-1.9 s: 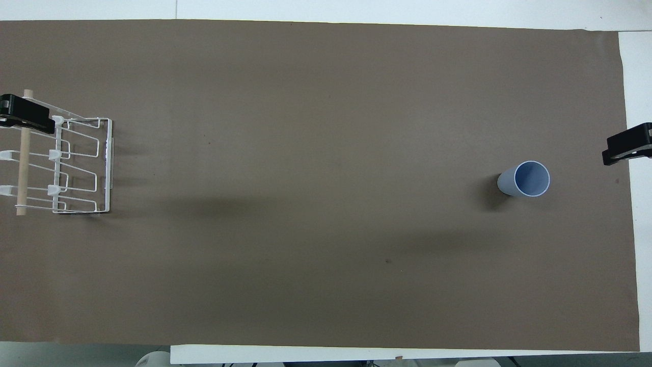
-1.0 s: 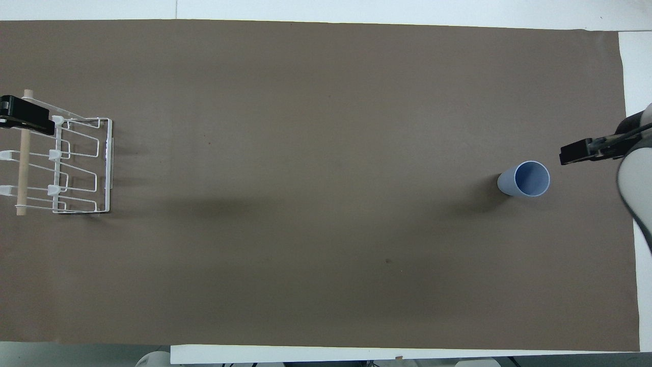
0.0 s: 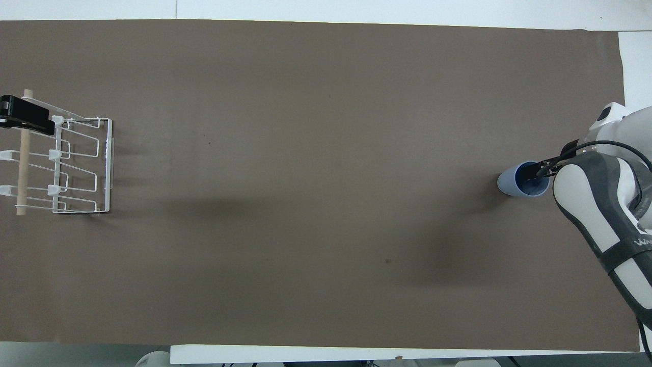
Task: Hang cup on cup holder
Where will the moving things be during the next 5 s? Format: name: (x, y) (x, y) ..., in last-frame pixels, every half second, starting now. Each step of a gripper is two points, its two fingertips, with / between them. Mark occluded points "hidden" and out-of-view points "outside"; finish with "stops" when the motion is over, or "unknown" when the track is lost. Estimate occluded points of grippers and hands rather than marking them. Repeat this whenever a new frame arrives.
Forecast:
blue plastic cup: (524, 179) (524, 179) (510, 169) (395, 134) (287, 134) (242, 156) (225, 172) (221, 176) (220, 176) (219, 174) (202, 166)
robot's left gripper: (46, 127)/outside (46, 128)/outside (43, 147)/outside (46, 156)/outside (102, 140)/(61, 174) (146, 117)/(129, 172) (190, 135)/(179, 185) (217, 153)/(209, 194) (217, 158)/(210, 193) (215, 159)/(209, 193) (191, 152)/(188, 186)
robot's right gripper: (559, 167)/(523, 175) (544, 172)/(529, 176) (531, 168)/(529, 168) (413, 138)/(412, 137) (295, 143)/(294, 141) (258, 171)/(257, 169) (243, 186)/(241, 184) (240, 189)/(238, 187) (240, 189)/(239, 187) (239, 189)/(237, 187) (267, 162)/(258, 152)

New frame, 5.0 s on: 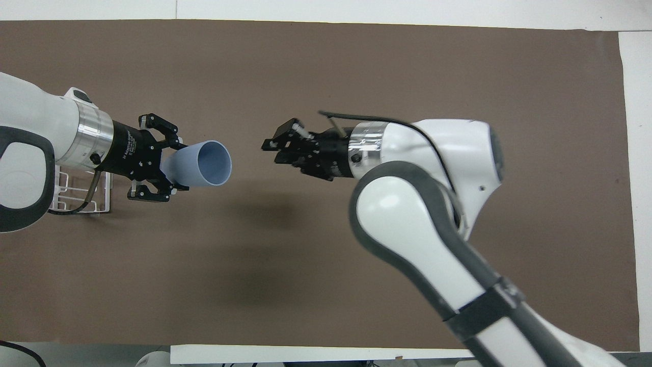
blue plastic cup: (199, 164) (157, 167) (56, 122) hidden (6, 84) (23, 90) (23, 102) (42, 120) (70, 127) hidden (75, 129)
robot's left gripper: (186, 150)/(183, 184) (141, 145)/(130, 177) (53, 112)/(35, 147) outside outside (15, 71)/(2, 106) (15, 83)/(4, 117) (36, 103)/(27, 136) (45, 96)/(35, 139) (46, 88)/(39, 132) (4, 118)/outside
robot's right gripper: (281, 155)/(270, 144) (468, 145)/(433, 125) (632, 161)/(570, 155) outside/(604, 169) outside/(595, 168) stops

